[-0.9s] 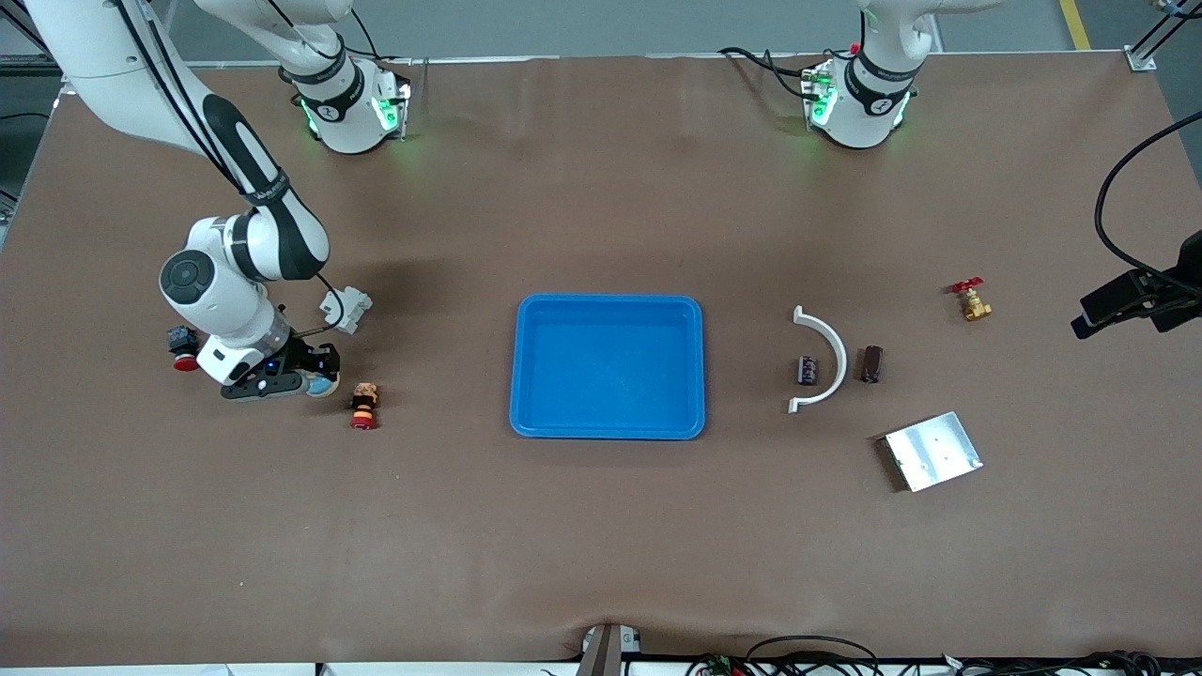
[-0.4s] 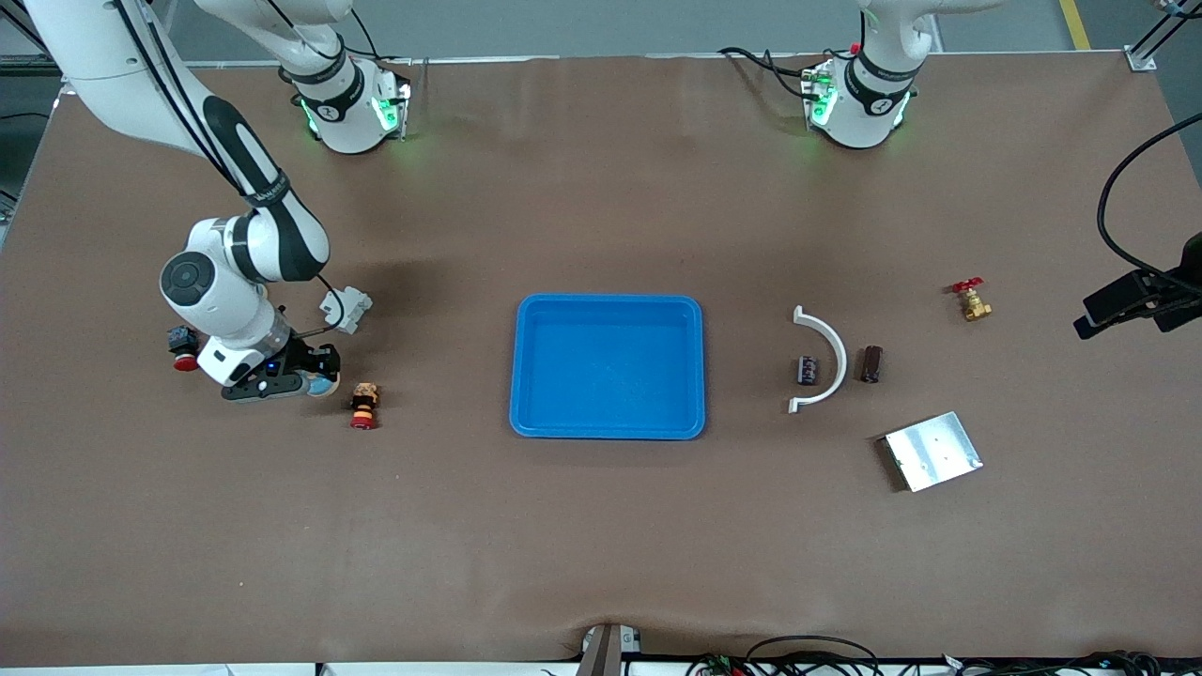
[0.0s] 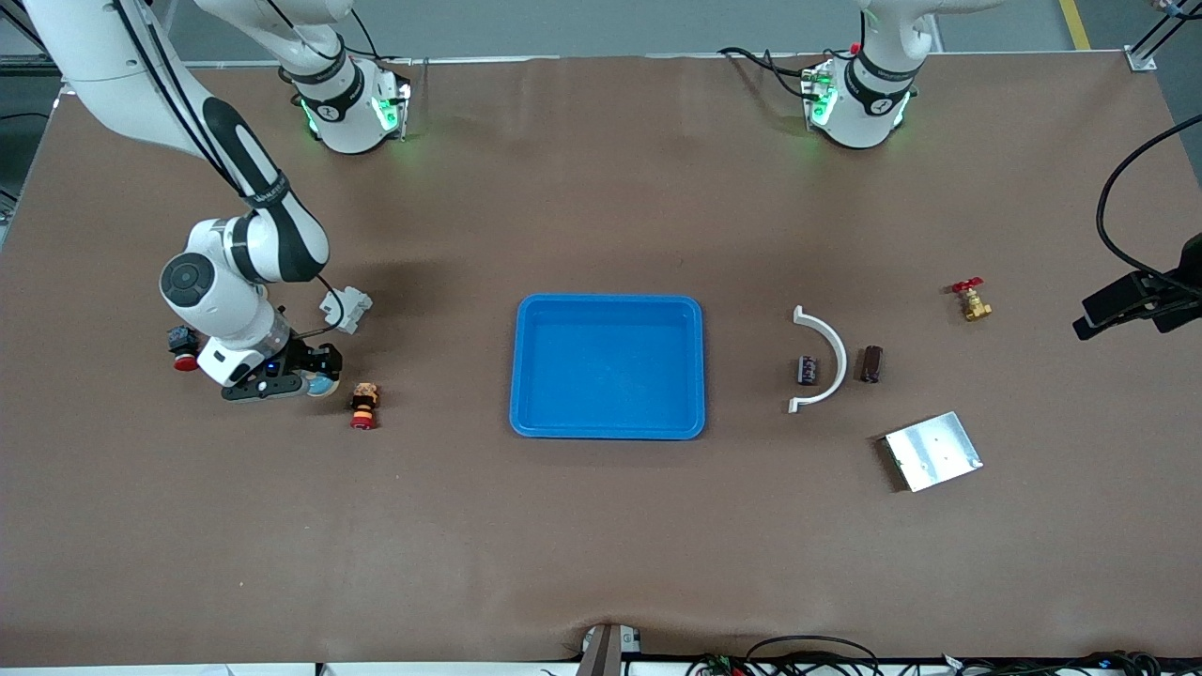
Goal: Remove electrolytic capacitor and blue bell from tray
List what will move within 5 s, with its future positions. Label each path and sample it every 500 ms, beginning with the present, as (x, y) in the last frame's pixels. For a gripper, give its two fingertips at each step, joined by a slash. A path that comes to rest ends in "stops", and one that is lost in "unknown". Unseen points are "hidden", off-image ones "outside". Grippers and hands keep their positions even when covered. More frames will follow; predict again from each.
robot's right gripper: (296, 382)/(333, 377) (286, 384)/(334, 378) (269, 388)/(320, 381) (260, 389)/(312, 382) (247, 398)/(301, 390) (223, 393)/(279, 384) (214, 389)/(269, 384) (175, 362)/(236, 360) (133, 342)/(200, 342) (95, 321)/(168, 320) (90, 302)/(163, 301)

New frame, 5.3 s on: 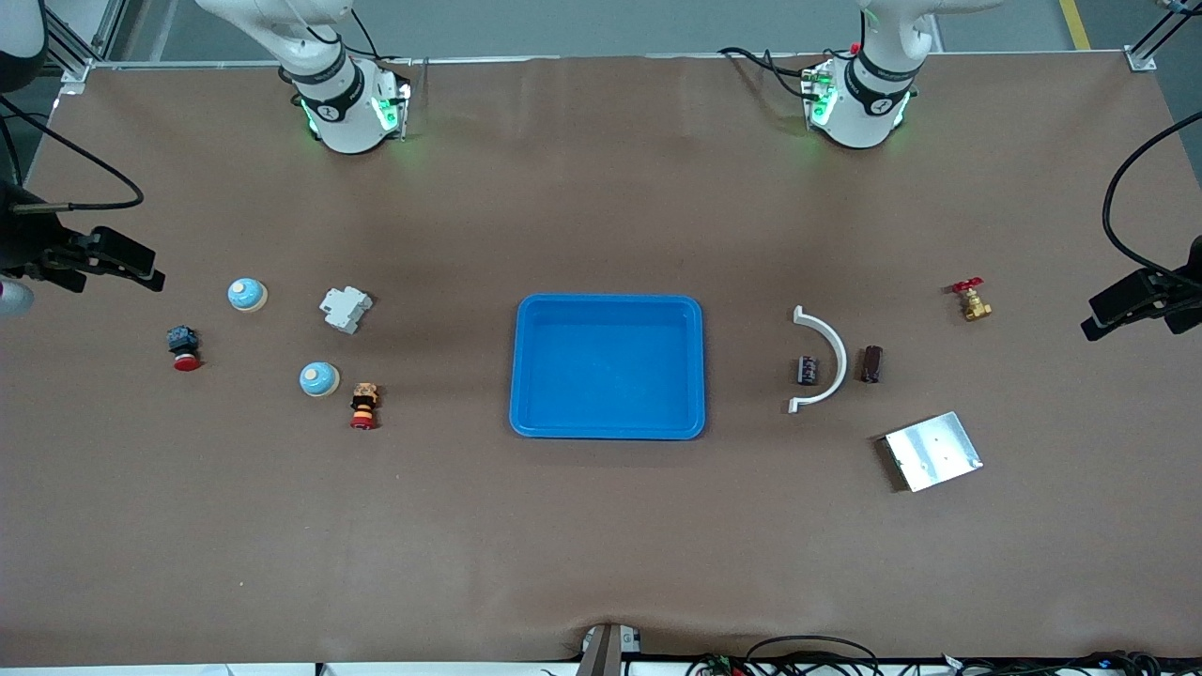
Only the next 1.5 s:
robot's left gripper: (1090, 334)/(1167, 327) (1078, 331)/(1155, 326) (1060, 313)/(1135, 308) (1056, 312)/(1130, 307)

